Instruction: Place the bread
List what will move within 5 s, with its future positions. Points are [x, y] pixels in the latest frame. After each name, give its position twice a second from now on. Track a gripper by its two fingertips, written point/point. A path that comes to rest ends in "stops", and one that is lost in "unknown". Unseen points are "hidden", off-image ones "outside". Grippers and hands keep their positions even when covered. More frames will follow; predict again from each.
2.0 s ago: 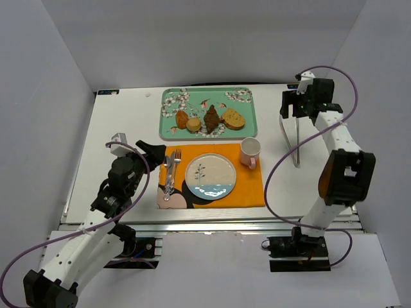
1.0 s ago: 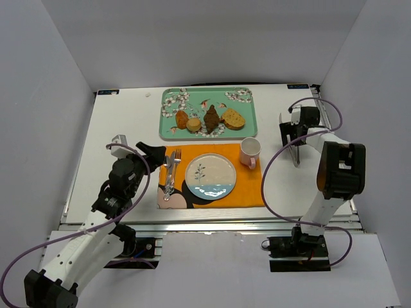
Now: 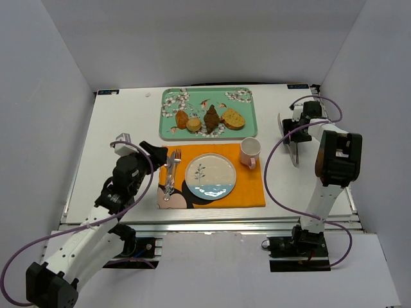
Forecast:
metal tongs: [291, 139] [286, 137] [264, 121] [239, 107] [236, 110] [234, 109] [230, 112] [228, 112] [229, 109] [232, 135] [234, 157]
dark brown croissant: [211, 119] [211, 119] [211, 119] [211, 119] [211, 119] [211, 119] [211, 119] [210, 119] [206, 115] [206, 144] [209, 169]
robot's right gripper: [284, 143]/[297, 142] [289, 142]/[290, 142] [272, 125]/[275, 124] [251, 112]/[255, 109] [236, 113]/[240, 111] [233, 115]/[238, 114] [229, 114]/[235, 113] [227, 116]/[230, 116] [227, 115]/[228, 115] [227, 112]/[228, 112] [231, 156]/[233, 155]

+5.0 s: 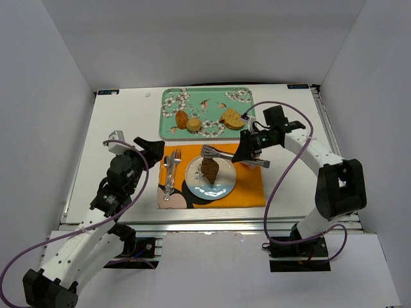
metal tongs: [234, 157] [233, 156] [230, 143] [222, 132] [219, 131] [217, 130] [217, 129] [225, 126] [235, 144] [251, 177] [247, 179]
small round yellow bun: [193, 124] [193, 124] [193, 124] [193, 124] [193, 124] [193, 124] [192, 123] [196, 118] [200, 141] [214, 184] [213, 187]
robot's right gripper: [232, 161]/[233, 160] [230, 161]/[234, 160] [227, 146]/[232, 145] [218, 135]/[224, 137] [216, 132]/[221, 136] [213, 131]/[217, 136] [213, 131]/[215, 135] [224, 128]/[225, 130] [238, 158]/[239, 156] [251, 184]/[252, 181] [246, 185]/[247, 177]

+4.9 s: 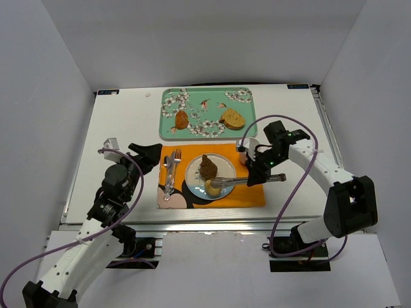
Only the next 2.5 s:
metal tongs: [247, 180] [246, 177] [248, 169] [289, 132] [292, 147] [287, 153]
robot's right gripper: [247, 185]/[248, 181] [246, 183]/[247, 175] [247, 169]/[248, 167] [289, 138]/[289, 138] [284, 151]/[297, 151] [287, 135]/[306, 135]

